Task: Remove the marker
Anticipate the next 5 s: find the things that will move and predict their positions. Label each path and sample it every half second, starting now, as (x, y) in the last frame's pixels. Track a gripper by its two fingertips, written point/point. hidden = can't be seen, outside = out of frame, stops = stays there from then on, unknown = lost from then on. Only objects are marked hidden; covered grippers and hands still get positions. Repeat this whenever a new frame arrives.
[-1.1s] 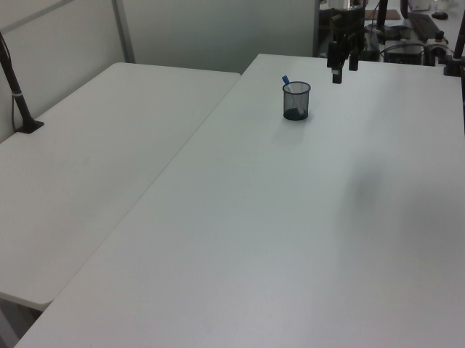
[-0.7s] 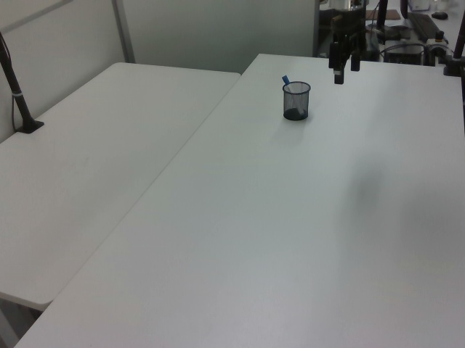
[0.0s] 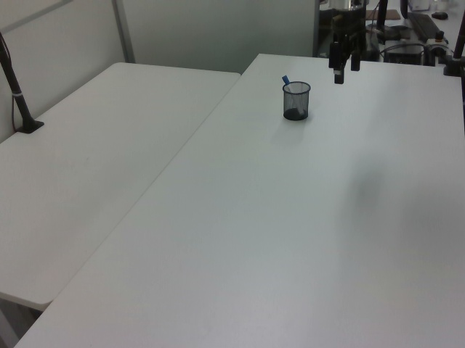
blue and white marker: (294, 96) (294, 96) (294, 96) (294, 96) (294, 96) (294, 96) (294, 96) (294, 95) (294, 93) (293, 80) (288, 59)
gripper: (355, 71)/(340, 83) (353, 64)/(338, 75) (330, 55)/(311, 63) (300, 60)/(280, 64) (291, 68)/(272, 71) (291, 66)/(274, 71) (293, 73)/(278, 79) (289, 77)/(282, 80) (289, 77)/(285, 78) (288, 65)/(284, 67) (286, 26)/(282, 27)

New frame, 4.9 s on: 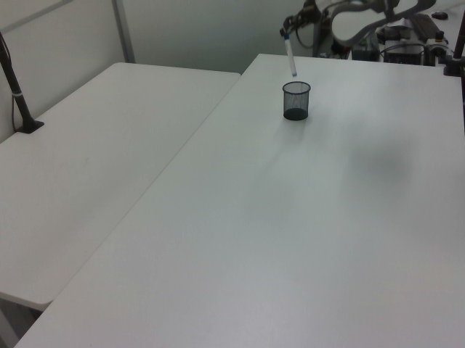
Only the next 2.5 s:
blue and white marker: (290, 54) (279, 79) (264, 138) (242, 150) (225, 159) (214, 165)
gripper: (286, 31)/(282, 32) (289, 61)/(285, 63) (297, 92)/(294, 94) (305, 99)/(301, 102) (313, 99)/(303, 108) (335, 77)/(322, 89)

